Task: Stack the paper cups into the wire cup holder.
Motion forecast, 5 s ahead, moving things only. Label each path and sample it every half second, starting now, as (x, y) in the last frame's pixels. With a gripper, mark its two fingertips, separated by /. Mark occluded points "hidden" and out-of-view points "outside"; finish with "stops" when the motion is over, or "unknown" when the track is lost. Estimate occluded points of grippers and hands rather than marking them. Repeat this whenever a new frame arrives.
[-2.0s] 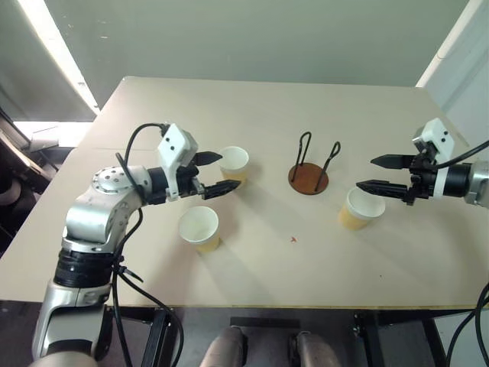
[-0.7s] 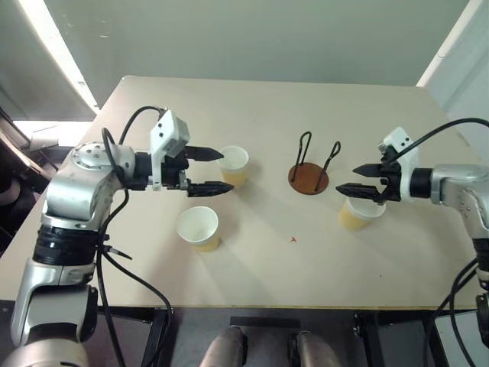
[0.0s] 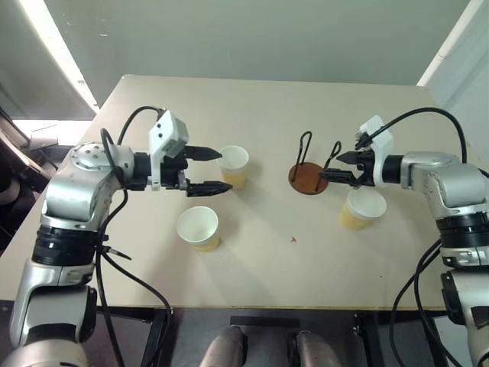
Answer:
wire cup holder with wooden base: (312, 167) (308, 175) (303, 184) (302, 216) (299, 226) stops
yellow and white paper cup: (199, 229) (199, 229) (199, 229) (199, 229) (199, 229) (199, 229) (199, 229) (199, 229) (207, 218) (242, 167) (289, 166)
left gripper: (222, 156)/(233, 187) (222, 169)/(228, 202) (222, 184)/(221, 221) (223, 198)/(218, 238) (224, 200)/(219, 240) (220, 200)/(216, 242) (213, 208)/(209, 248) (208, 219)/(208, 252) (214, 225)/(215, 235) (244, 175)/(248, 185) (287, 168)/(292, 182)
right gripper: (335, 158)/(318, 174) (323, 167)/(311, 179) (313, 179)/(308, 186) (311, 211)/(309, 217) (308, 217)/(309, 242) (338, 195)/(337, 230) (345, 183)/(344, 221) (340, 182)/(341, 222) (337, 181)/(339, 222) (341, 179)/(340, 219) (372, 176)/(367, 216)

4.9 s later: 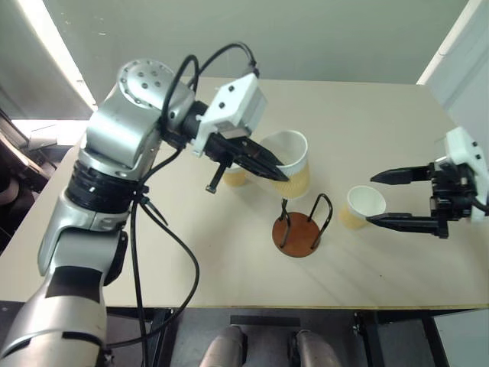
yellow and white paper cup: (287, 164) (300, 174) (310, 174) (311, 193) (311, 213) (312, 220) stops
yellow and white paper cup: (361, 208) (365, 208) (365, 208) (365, 208) (365, 208) (365, 208) (365, 208) (363, 206) (354, 191) (331, 181) (324, 196)
left gripper: (284, 166)/(290, 180) (298, 177)/(302, 189) (307, 178)/(310, 191) (314, 179)/(307, 203) (321, 180)/(304, 214) (287, 162)/(272, 202) (261, 156)/(251, 197) (255, 158)/(246, 199) (251, 163)/(241, 204) (247, 172)/(236, 214) (247, 174)/(235, 216)
right gripper: (370, 180)/(365, 219) (380, 160)/(373, 203) (382, 162)/(372, 205) (381, 165)/(370, 206) (380, 167)/(368, 207) (372, 180)/(364, 219) (365, 197)/(363, 227) (362, 207)/(359, 222) (358, 195)/(351, 205) (339, 187)/(332, 200) (332, 203)/(327, 215)

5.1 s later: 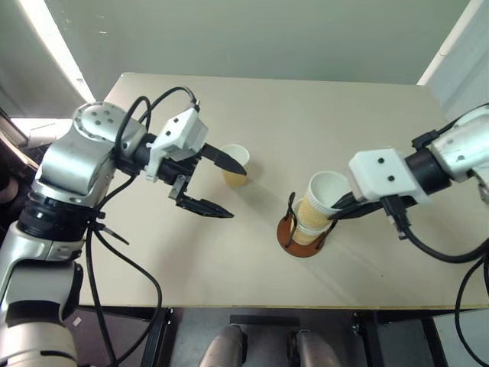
yellow and white paper cup: (323, 200) (313, 216) stops
yellow and white paper cup: (236, 166) (236, 166) (236, 166) (236, 166) (243, 160) (261, 147) (289, 149) (317, 166) (322, 184) (321, 196) (320, 209)
left gripper: (247, 174)/(235, 216) (249, 172)/(238, 213) (243, 169)/(236, 202) (238, 165)/(234, 191) (242, 163)/(242, 180) (259, 152)/(262, 165) (284, 155)/(287, 169) (309, 171)/(310, 187) (316, 186)/(315, 203) (314, 198)/(312, 213) (339, 181)/(317, 210)
right gripper: (331, 207)/(327, 219) (308, 187)/(322, 232) (318, 169)/(324, 213) (328, 152)/(326, 193) (338, 146)/(333, 187) (354, 152)/(350, 190) (372, 159)/(370, 201) (385, 167)/(387, 215) (393, 151)/(390, 201) (391, 165)/(389, 215) (390, 167)/(388, 216)

